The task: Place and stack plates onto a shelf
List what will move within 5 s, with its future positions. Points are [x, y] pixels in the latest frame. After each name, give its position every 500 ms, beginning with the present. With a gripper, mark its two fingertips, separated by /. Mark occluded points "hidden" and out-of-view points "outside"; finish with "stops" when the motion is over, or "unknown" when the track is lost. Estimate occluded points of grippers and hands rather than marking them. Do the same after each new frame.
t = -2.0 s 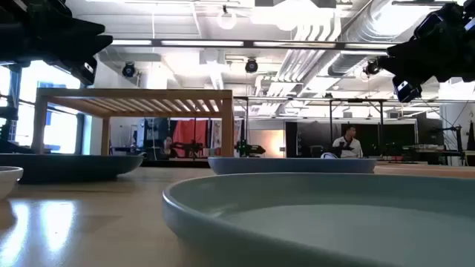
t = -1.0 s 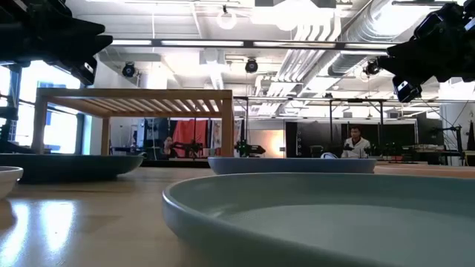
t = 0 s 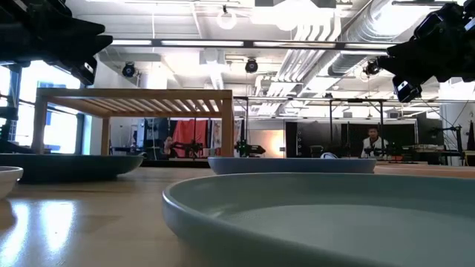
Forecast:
robot's left gripper: [111, 38]/[105, 30] [111, 38]/[105, 30] [113, 40]/[107, 32] [116, 39]/[111, 30] [117, 33]/[112, 23] [118, 34]/[113, 24] [122, 41]/[120, 32] [118, 19]/[115, 9] outside outside outside
robot's right gripper: [387, 53]/[380, 61] [387, 53]/[380, 61] [387, 53]/[380, 61] [386, 54]/[379, 61] [386, 53]/[379, 62] [383, 52]/[377, 62] [372, 42]/[368, 52] [380, 9]/[375, 19] [382, 1]/[377, 11] outside outside/[352, 0]

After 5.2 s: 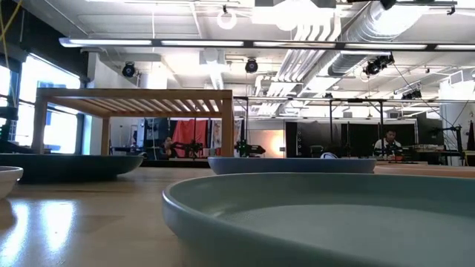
blue plate: [292, 167] [292, 167] [292, 167] [292, 167] [292, 167] [291, 167] [291, 167] [298, 165] [300, 155] [306, 146] [296, 115]
robot's right gripper: outside [337, 20]/[331, 28] [355, 56]/[343, 63] [369, 109]/[353, 112] [386, 145]/[368, 147] [381, 172]/[364, 171] [375, 174]/[359, 172] [370, 173]/[369, 173] [363, 145]/[363, 145] [366, 135]/[366, 135] [328, 68]/[328, 68]

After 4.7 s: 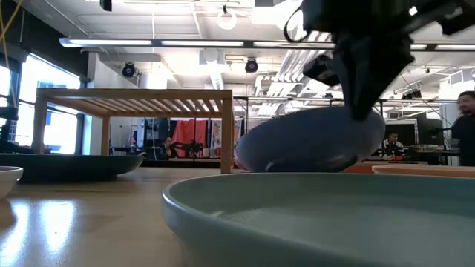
blue plate: [310, 141] [287, 98] [277, 68] [261, 31] [257, 15] [249, 13] [244, 22] [242, 28] [246, 32] [247, 43] [245, 43]
robot's left gripper: outside outside [156, 1]/outside [156, 5]/outside [160, 9]/outside [161, 8]/outside outside [169, 17]/[174, 6] [182, 42]/[189, 32] [192, 57]/[200, 48] [197, 64]/[205, 55]
robot's right gripper: [357, 116]/[357, 116] [318, 52]/[318, 52] [302, 11]/[302, 11] outside outside outside [267, 8]/[267, 8] [266, 12]/[266, 12] [277, 14]/[277, 14] [281, 28]/[281, 28] [277, 26]/[277, 26]

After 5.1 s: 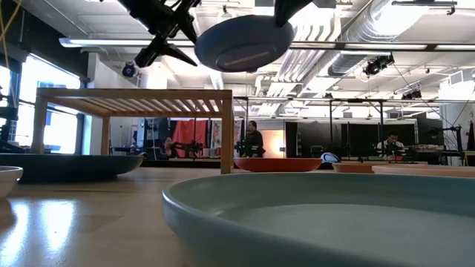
blue plate: [244, 43] [243, 42] [242, 42] [232, 44] [217, 50] [201, 58] [194, 69] [168, 72] [140, 70] [116, 69] [111, 76]
robot's left gripper: [198, 65]/[206, 56] [201, 64]/[203, 61] [202, 63]/[202, 62] [197, 66]/[197, 66] [175, 61]/[175, 61] [162, 67]/[162, 67] [160, 73]/[160, 73] [131, 73]/[132, 73] [100, 65]/[100, 65] [72, 61]/[72, 61] [69, 65]/[70, 65]
robot's right gripper: [277, 26]/[277, 26] [276, 25]/[276, 25] [275, 26]/[275, 26] [280, 28]/[272, 26] [284, 21]/[276, 20] stops

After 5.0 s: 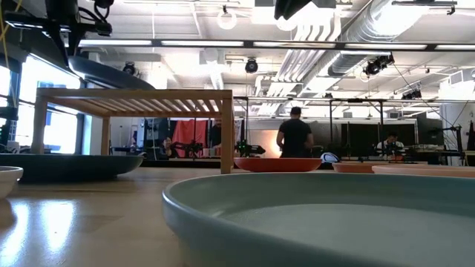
blue plate: [111, 76] [112, 78] [112, 80] [112, 81] [114, 83] stops
robot's left gripper: [69, 65]/[70, 65] [72, 71]/[72, 71] [70, 75]/[73, 76] [69, 76]/[75, 77] [73, 76]/[79, 77] [73, 76]/[82, 77] [75, 63]/[82, 62] [82, 39]/[87, 34] [123, 20]/[125, 12] [119, 9]/outside [122, 15]/[122, 7]
robot's right gripper: [284, 19]/[277, 19] [284, 19]/[277, 19] [284, 19]/[277, 19] [284, 19]/[277, 19] [284, 19]/[277, 19] [284, 19]/[278, 20] [292, 22]/[287, 25] [297, 17]/[297, 25] [282, 41]/[282, 48] [278, 66]/[276, 70] [287, 93]/[284, 98]

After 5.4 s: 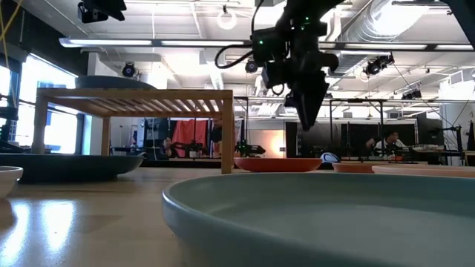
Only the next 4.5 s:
robot's left gripper: [124, 20]/[125, 12] [125, 22]/[126, 16] [125, 25]/[127, 18] [126, 26]/[128, 20] [126, 26]/[128, 20] [130, 24]/[132, 18] stops
robot's right gripper: [309, 127]/[306, 130] [297, 135]/[295, 136] [299, 134]/[297, 136] [319, 132]/[316, 134] [318, 100]/[316, 103] [332, 105]/[331, 108] [309, 104]/[308, 106] [302, 134]/[299, 135] [300, 157]/[297, 156] [305, 171]/[301, 170]

